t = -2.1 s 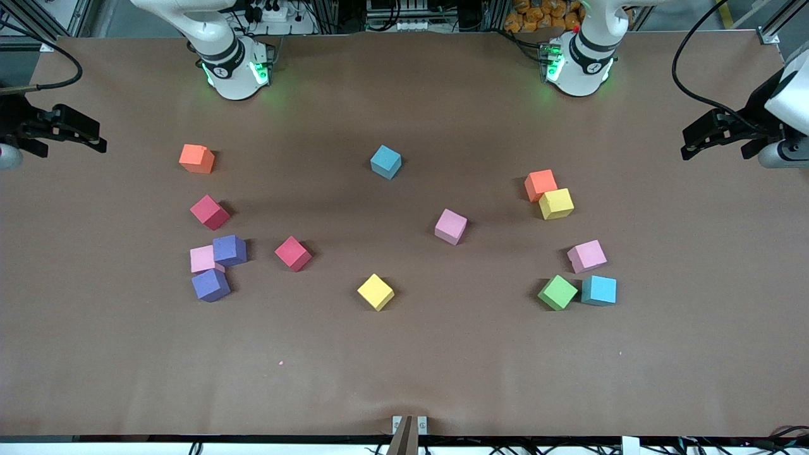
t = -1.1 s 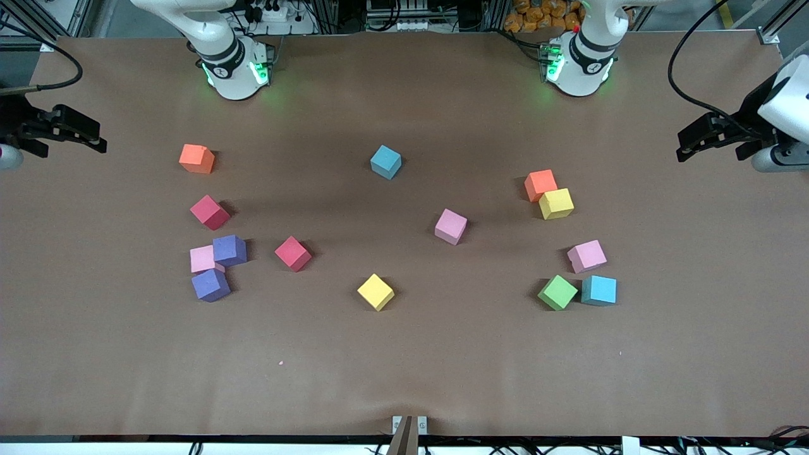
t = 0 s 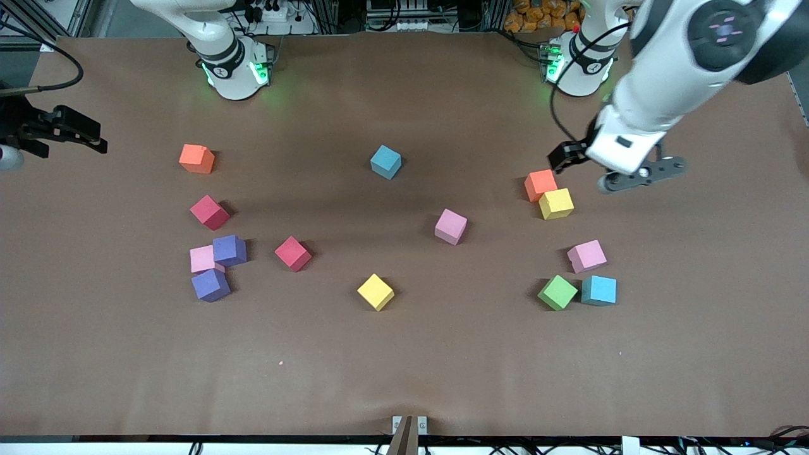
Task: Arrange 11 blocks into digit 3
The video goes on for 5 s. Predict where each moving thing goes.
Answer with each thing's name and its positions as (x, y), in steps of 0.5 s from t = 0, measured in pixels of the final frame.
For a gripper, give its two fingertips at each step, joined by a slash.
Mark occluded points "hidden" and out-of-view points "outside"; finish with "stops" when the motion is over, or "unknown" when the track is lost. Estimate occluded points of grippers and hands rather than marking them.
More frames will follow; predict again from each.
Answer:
light blue cube: (386, 162) (386, 162) (386, 162) (386, 162) (386, 162) (386, 162) (386, 162) (386, 162) (386, 162) (392, 155) (399, 144)
robot's left gripper: (557, 171)/(600, 159) (496, 173)/(531, 154) (449, 173)/(478, 151) (415, 169)/(441, 146) (396, 163)/(416, 138) (384, 162)/(400, 137) (381, 166)/(397, 141) (379, 171)/(395, 146) (378, 165)/(390, 149) (379, 155)/(394, 147) (395, 135)/(412, 134)
robot's right gripper: (51, 152)/(105, 148) (65, 164)/(118, 160) (114, 200)/(162, 192) (149, 207)/(190, 196) (184, 237)/(223, 220) (226, 254)/(261, 235) (253, 265)/(285, 246) (267, 266)/(297, 246) (278, 262)/(306, 242) (284, 262)/(311, 241) (285, 264)/(312, 243)

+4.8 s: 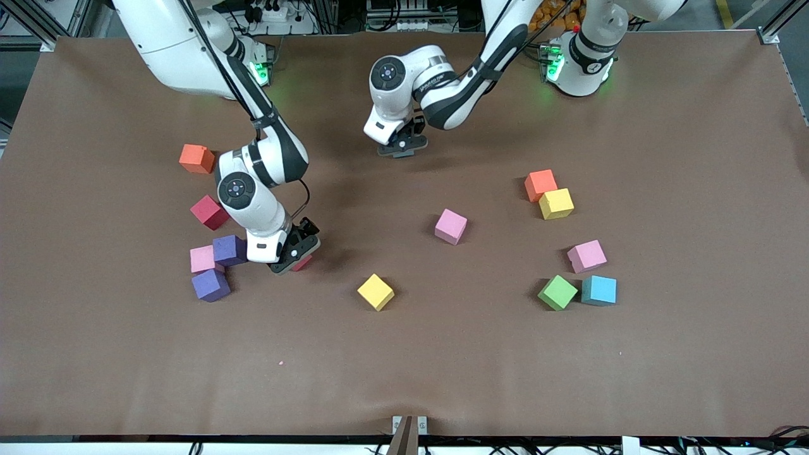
red cube: (293, 254) (293, 254) (293, 254) (291, 255) (277, 255) (259, 251) (258, 248) hidden (357, 176) (365, 162) (374, 148)
robot's left gripper: (391, 141)/(408, 137) (396, 133)/(413, 132) (397, 132)/(414, 132) (396, 135)/(413, 134) (389, 133)/(418, 128) (403, 154)/(436, 145) (439, 208)/(470, 191) (462, 250)/(490, 228) (447, 250)/(473, 228) (449, 243)/(471, 217) (448, 240)/(467, 212)
robot's right gripper: (285, 262)/(311, 242) (286, 264)/(312, 244) (285, 265)/(310, 246) (290, 266)/(307, 254) (260, 268)/(278, 254) (250, 259)/(269, 245) (251, 254)/(268, 237) (304, 229)/(313, 208) (356, 185)/(358, 166) (375, 147)/(374, 129) (373, 143)/(373, 125)

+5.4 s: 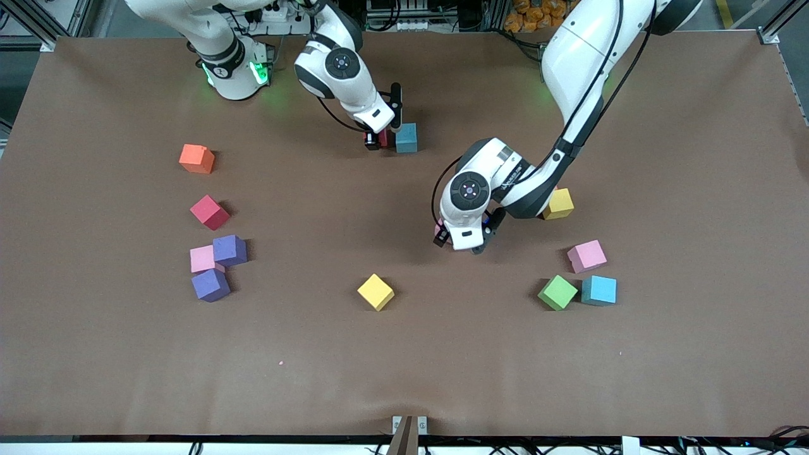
pink cube: (450, 226) (460, 224) (471, 223) (470, 218) (469, 213) (468, 209) (468, 206) (464, 201) (453, 193) (441, 184) (440, 171)
robot's left gripper: (443, 237)/(460, 210) (448, 235)/(458, 218) (467, 229)/(475, 212) (466, 226)/(473, 207) (465, 220)/(469, 200) (467, 218)/(469, 198) (467, 215)/(467, 195) (464, 212)/(462, 193) (453, 203)/(450, 184) (442, 194)/(439, 176) (445, 177)/(443, 159)
robot's right gripper: (377, 145)/(377, 127) (378, 148)/(378, 131) (381, 152)/(381, 134) (385, 152)/(385, 135) (385, 153)/(386, 134) (387, 158)/(388, 130) (381, 156)/(382, 128) (369, 153)/(371, 124) (345, 177)/(349, 148) (280, 235)/(287, 204) (223, 260)/(222, 227)

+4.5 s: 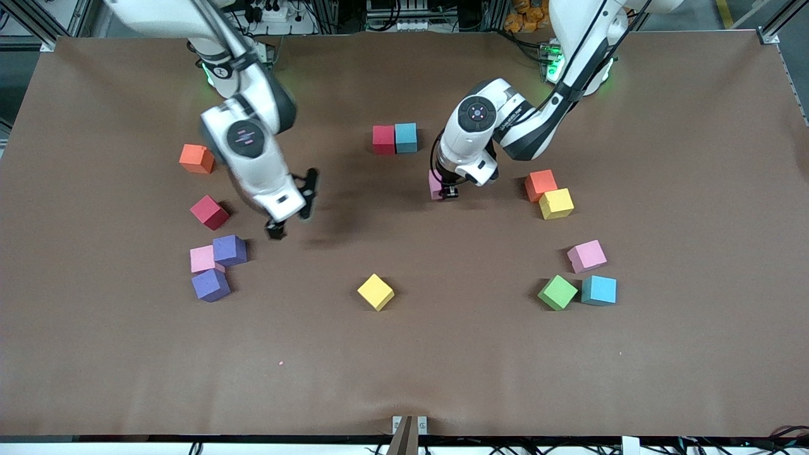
pink cube: (441, 185) (440, 171) (439, 157) (431, 145) (427, 138) stops
purple cube: (230, 250) (230, 250) (230, 250) (230, 250) (230, 250) (230, 250) (231, 251) (251, 247) (271, 243) (302, 228) (346, 198)
robot's left gripper: (442, 194)/(439, 176) (446, 178)/(443, 160) (439, 166)/(437, 149) (432, 154)/(429, 137) (429, 148)/(427, 131) (424, 144)/(423, 127) (424, 145)/(423, 127) (420, 147)/(419, 120) (423, 152)/(424, 124) (455, 192)/(461, 160) (502, 226)/(518, 197)
robot's right gripper: (283, 233)/(290, 202) (223, 260)/(222, 227) (228, 256)/(226, 225) (221, 260)/(220, 229) (221, 263)/(221, 232) (224, 263)/(224, 233) (230, 263)/(231, 234) (230, 263)/(231, 244) (256, 261)/(262, 242) (290, 239)/(304, 224) (333, 204)/(353, 196)

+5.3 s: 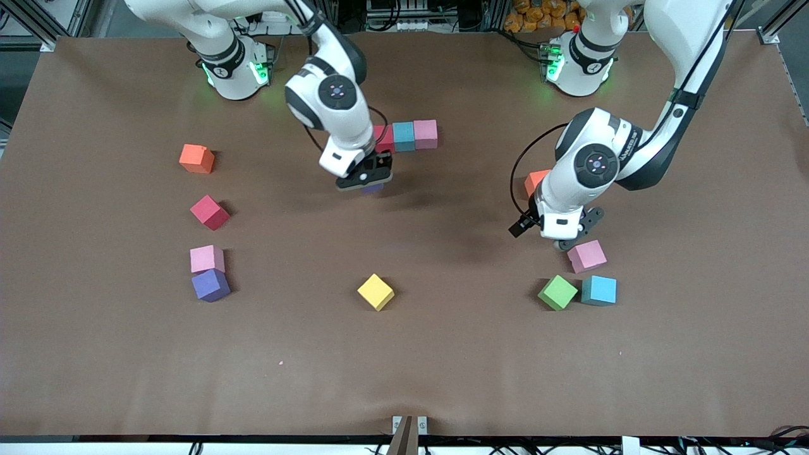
purple cube: (370, 179) (381, 169) (383, 163) stops
robot's left gripper: (517, 230)/(542, 207) (533, 215)/(563, 200) (533, 198)/(564, 184) (537, 193)/(567, 182) (530, 192)/(560, 181) (528, 189)/(558, 179) (523, 186)/(553, 176) (523, 186)/(550, 177) (525, 187)/(551, 178) (529, 188)/(551, 180) (532, 196)/(551, 187)
robot's right gripper: (359, 181)/(379, 176) (368, 173)/(387, 168) (373, 168)/(392, 164) (374, 166)/(393, 163) (376, 162)/(395, 159) (376, 162)/(395, 159) (376, 162)/(395, 159) (376, 163)/(394, 161) (375, 164)/(393, 162) stops

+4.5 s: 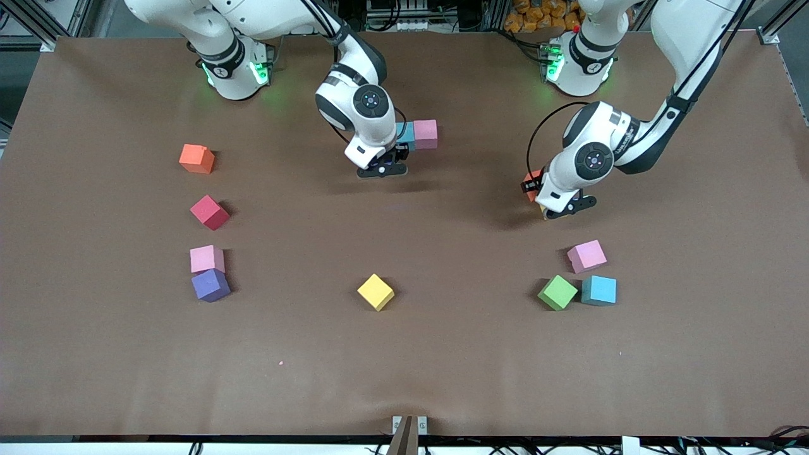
orange cube: (540, 186) (530, 193) (520, 201) (498, 209) (498, 219) (513, 228) (528, 231) (534, 233) stops
robot's left gripper: (529, 188)/(551, 180) (533, 195)/(552, 187) (511, 203)/(530, 193) (485, 208)/(504, 199) (489, 220)/(509, 211) (509, 234)/(527, 223) (521, 235)/(540, 223) (527, 238)/(546, 226) stops
robot's right gripper: (375, 164)/(394, 162) (369, 165)/(399, 162) (370, 178)/(403, 176) (300, 219)/(337, 219) (237, 245)/(274, 240) (188, 256)/(225, 248) (179, 266)/(213, 254) (188, 267)/(220, 255) (189, 267)/(220, 254) (199, 266)/(218, 258) (186, 261)/(206, 252)

